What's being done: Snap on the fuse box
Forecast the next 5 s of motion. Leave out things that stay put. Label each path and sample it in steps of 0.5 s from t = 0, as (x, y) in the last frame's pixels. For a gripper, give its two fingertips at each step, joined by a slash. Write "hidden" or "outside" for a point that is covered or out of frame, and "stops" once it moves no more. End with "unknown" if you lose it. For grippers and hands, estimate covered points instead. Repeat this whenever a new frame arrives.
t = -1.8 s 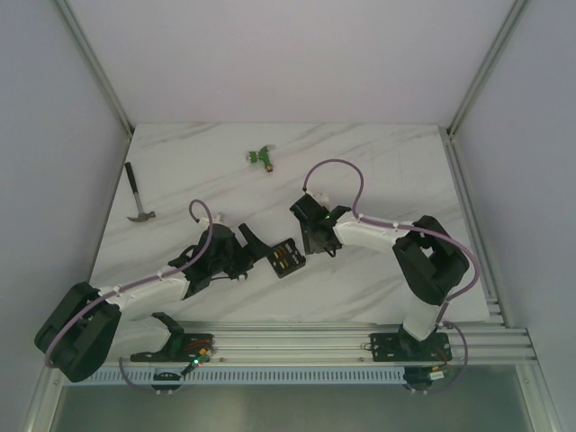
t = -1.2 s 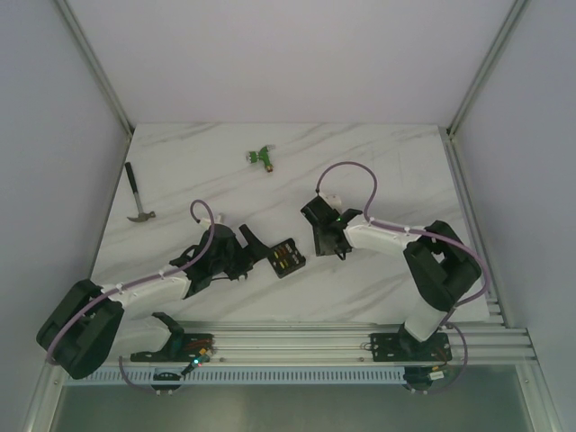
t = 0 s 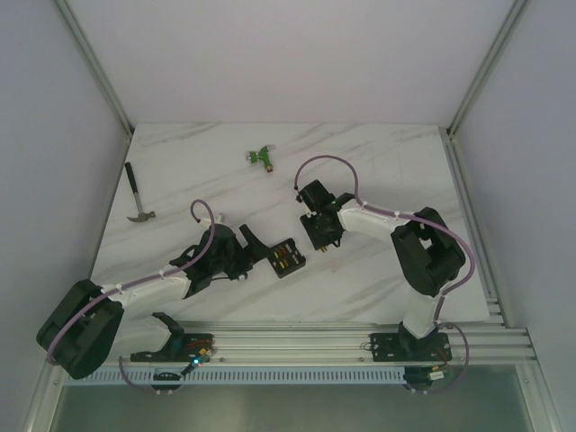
small yellow fuse: (323, 249) (323, 249) (320, 247) (307, 236) (301, 233) (299, 232) (295, 230) (290, 231) (293, 244) (299, 253) (300, 257)
robot's left gripper: (252, 265)/(272, 251) (252, 265)/(272, 251) (260, 260)/(280, 251) (278, 249)/(291, 250) (291, 235)/(301, 237) (294, 232)/(299, 233) (293, 232)/(293, 232) (284, 231)/(284, 231) (291, 247)/(291, 247) (296, 257)/(296, 257) (298, 259)/(298, 259)
robot's right gripper: (317, 248)/(326, 244) (319, 248)/(325, 245) (317, 244)/(323, 242) (305, 226)/(311, 226) (300, 229)/(305, 229) (299, 228)/(304, 229) (296, 227)/(304, 228) (305, 226)/(316, 221) (299, 249)/(303, 236) (300, 258)/(300, 249) (300, 258)/(300, 258)

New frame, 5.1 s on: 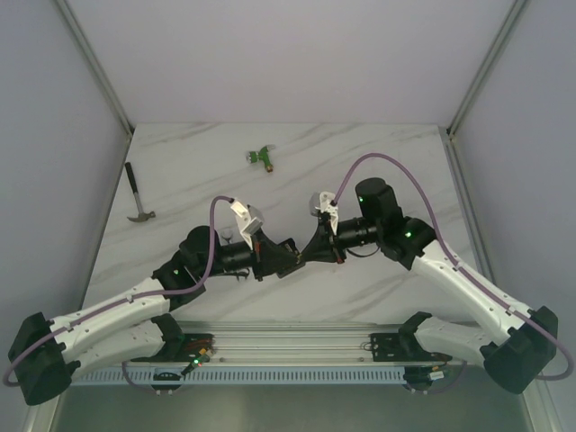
robot's left gripper: (296, 255)/(297, 256) (269, 238)/(281, 241) (248, 246)/(271, 240) (241, 251)/(262, 240) stops
robot's right gripper: (300, 257)/(300, 257) (299, 247)/(299, 247) (293, 253)/(293, 253) (292, 260)/(292, 260) stops

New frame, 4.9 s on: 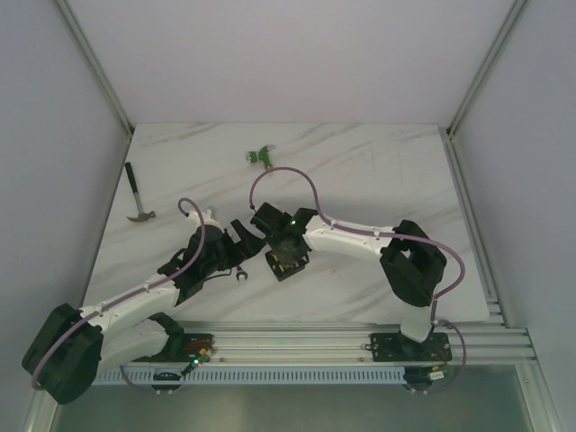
robot's left gripper: (243, 252)/(264, 241) (243, 252)/(264, 241) (244, 253)/(264, 242) (244, 253)/(265, 242) (255, 264)/(270, 257) (262, 266)/(272, 261) stops

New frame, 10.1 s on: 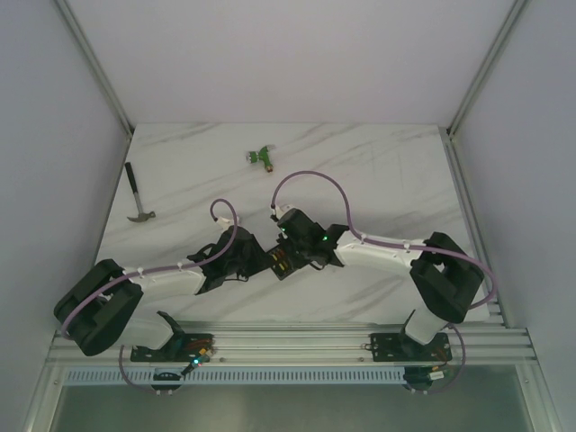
clear plastic fuse box cover: hidden hidden hidden hidden hidden hidden hidden hidden (403, 226) (378, 224) (357, 220)
robot's left gripper: (268, 265)/(274, 262) (268, 264)/(274, 262) (268, 264)/(274, 262) (269, 264)/(274, 262) (269, 264)/(274, 262) (269, 262)/(275, 259) (263, 254)/(272, 250) (261, 257)/(269, 254) (264, 244)/(273, 242) (253, 238)/(273, 233) (245, 247)/(268, 241)
robot's right gripper: (291, 261)/(291, 261) (290, 261)/(290, 261) (289, 262)/(289, 262) (290, 263)/(290, 263) (289, 263)/(289, 263) (287, 261)/(291, 259) (315, 223)/(338, 219) (399, 201)/(427, 215) (403, 211)/(427, 227) (357, 221)/(382, 229) (352, 222)/(368, 229)

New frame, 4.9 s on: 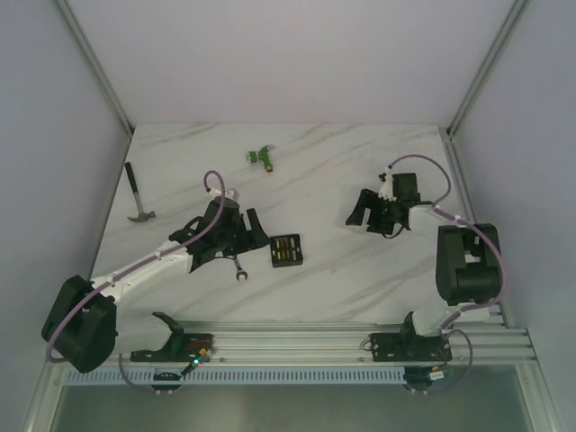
clear plastic fuse box cover: (358, 220) (351, 218) (351, 218) (347, 216) (316, 220) (289, 238) (285, 249) stops
robot's left gripper: (246, 246)/(268, 240) (246, 247)/(268, 240) (246, 249)/(268, 242) (245, 252)/(267, 244) (245, 253)/(266, 244) (245, 253)/(265, 242) (250, 252)/(270, 243) (253, 253)/(272, 245) (260, 253)/(277, 246) (264, 254)/(280, 248) (266, 254)/(281, 249)
robot's right gripper: (348, 222)/(367, 229) (360, 226)/(365, 230) (362, 221)/(367, 225) (360, 220)/(361, 221) (332, 218)/(333, 219) (299, 238)/(300, 238) (296, 246)/(297, 246) (300, 243)/(301, 244) (300, 247)/(301, 248) (299, 247)/(303, 249) (298, 241)/(304, 243)

